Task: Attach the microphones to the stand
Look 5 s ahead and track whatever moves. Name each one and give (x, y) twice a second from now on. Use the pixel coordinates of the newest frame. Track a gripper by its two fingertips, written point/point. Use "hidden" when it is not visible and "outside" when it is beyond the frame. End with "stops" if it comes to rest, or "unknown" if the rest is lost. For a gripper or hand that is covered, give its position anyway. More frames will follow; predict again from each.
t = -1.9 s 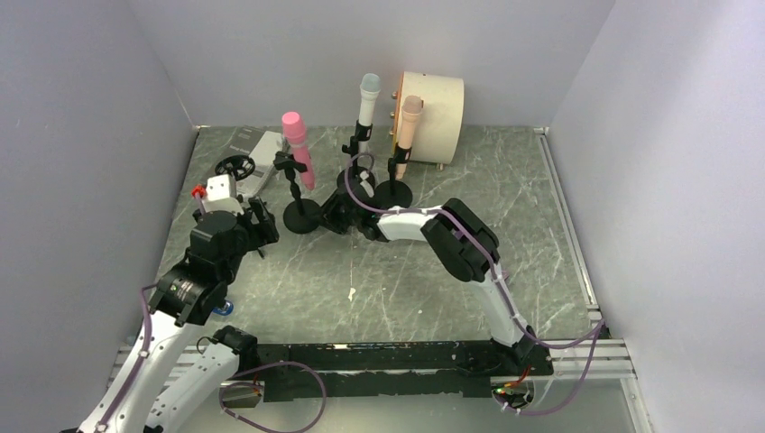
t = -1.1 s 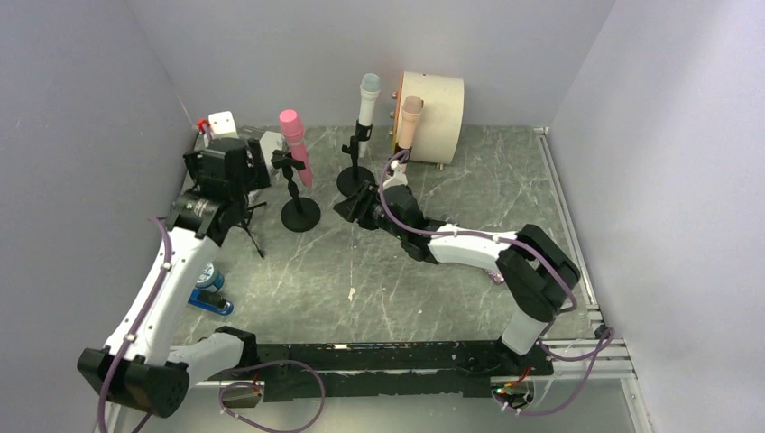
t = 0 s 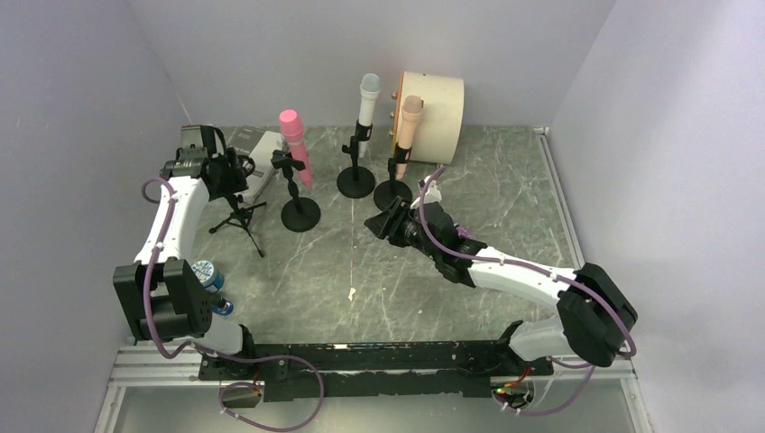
black tripod microphone stand with shock mount: (238, 205) (245, 208) (258, 231) (291, 244) (338, 245) (368, 243) stops
robot's left gripper: (214, 197)/(240, 189) (227, 192)/(240, 189) (240, 209)/(253, 206) (270, 246)/(283, 245) (331, 234)/(341, 239) (359, 221)/(370, 226) (358, 220)/(373, 227) (346, 217)/(371, 228) (336, 242)/(357, 255) (359, 238)/(370, 248) (368, 235)/(371, 239)
robot's right gripper: (367, 221)/(379, 225) (372, 226)/(383, 230) (376, 226)/(387, 229) (378, 221)/(390, 225) (385, 232)/(400, 235) (377, 241)/(387, 243) (370, 240)/(379, 243) (366, 234)/(372, 236) stops

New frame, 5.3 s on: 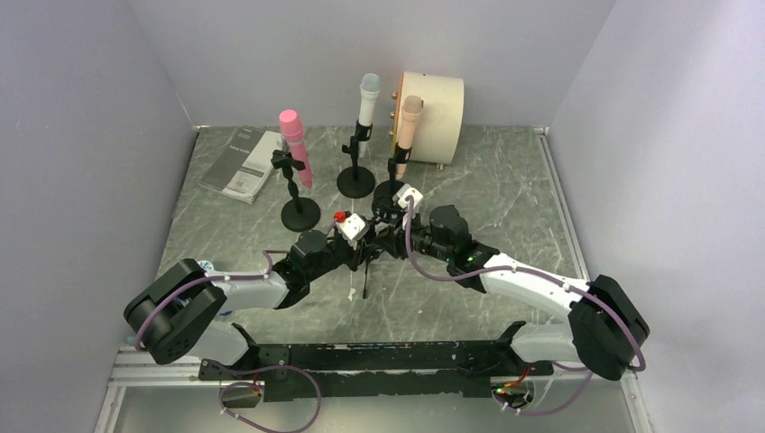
robot's right gripper: (375, 237)/(379, 232) (375, 242)/(385, 228) (381, 242)/(397, 243) (379, 232)/(385, 237) (375, 236)/(383, 242) (374, 240)/(382, 244) (373, 245)/(376, 246) (369, 249)/(373, 244) (362, 251)/(381, 237) (370, 250)/(383, 254) (373, 242)/(376, 242)

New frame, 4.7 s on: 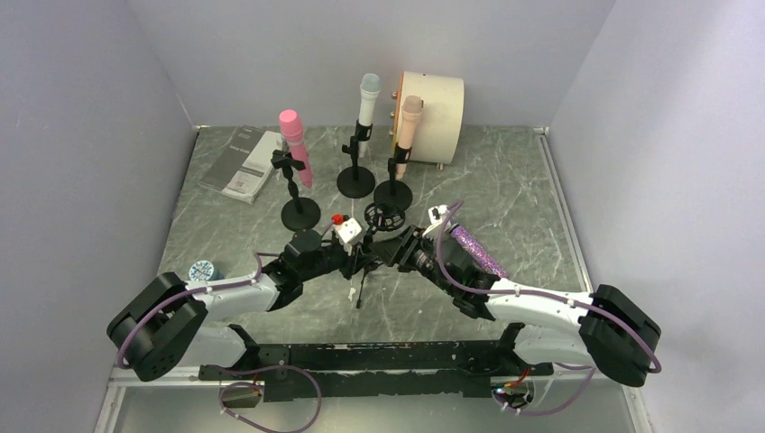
black tripod microphone stand with shock mount: (371, 250) (373, 251) (374, 252) (373, 254) (372, 254) (372, 252) (373, 250) (375, 242) (375, 236) stops
robot's right gripper: (370, 244)/(379, 245) (369, 244)/(376, 241) (370, 248)/(377, 247) (373, 250)/(378, 245) (367, 247)/(381, 237) (363, 243)/(376, 235) (367, 229)/(373, 225) (368, 207)/(375, 202) (358, 208)/(365, 202) stops

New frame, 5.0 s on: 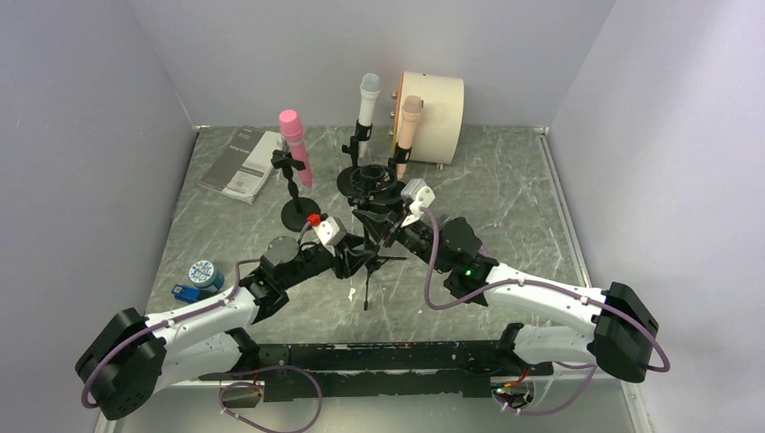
black tripod microphone stand with shock mount: (373, 233) (369, 240) (366, 242) (365, 242) (363, 241) (361, 241) (360, 242) (358, 243) stops
robot's left gripper: (366, 239)/(374, 251) (367, 229)/(377, 242) (377, 231)/(378, 232) (377, 230)/(378, 232) (377, 229)/(378, 231) (374, 229)/(375, 231) (373, 230)/(374, 231) stops
robot's right gripper: (354, 209)/(360, 202) (354, 215)/(360, 208) (352, 219)/(357, 212) (368, 241)/(384, 221) (369, 263)/(382, 251) (360, 260)/(371, 251) (364, 241)/(364, 241) (364, 242)/(372, 244) (360, 260)/(367, 257) (362, 253)/(364, 255) (359, 245)/(364, 255)

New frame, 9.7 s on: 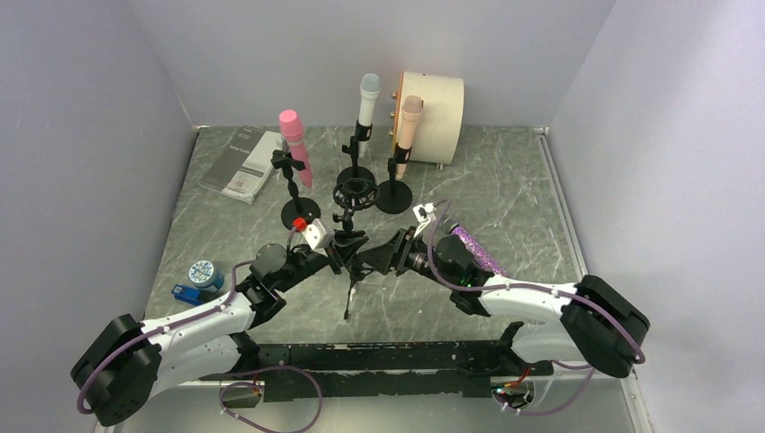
robot's right gripper: (358, 254)/(369, 251) (355, 266)/(367, 252) (355, 263)/(360, 258) (364, 260)/(367, 263) (375, 244)/(383, 250) (365, 265)/(380, 253) (358, 262)/(366, 253) (354, 266)/(364, 256) (357, 263)/(362, 259) stops

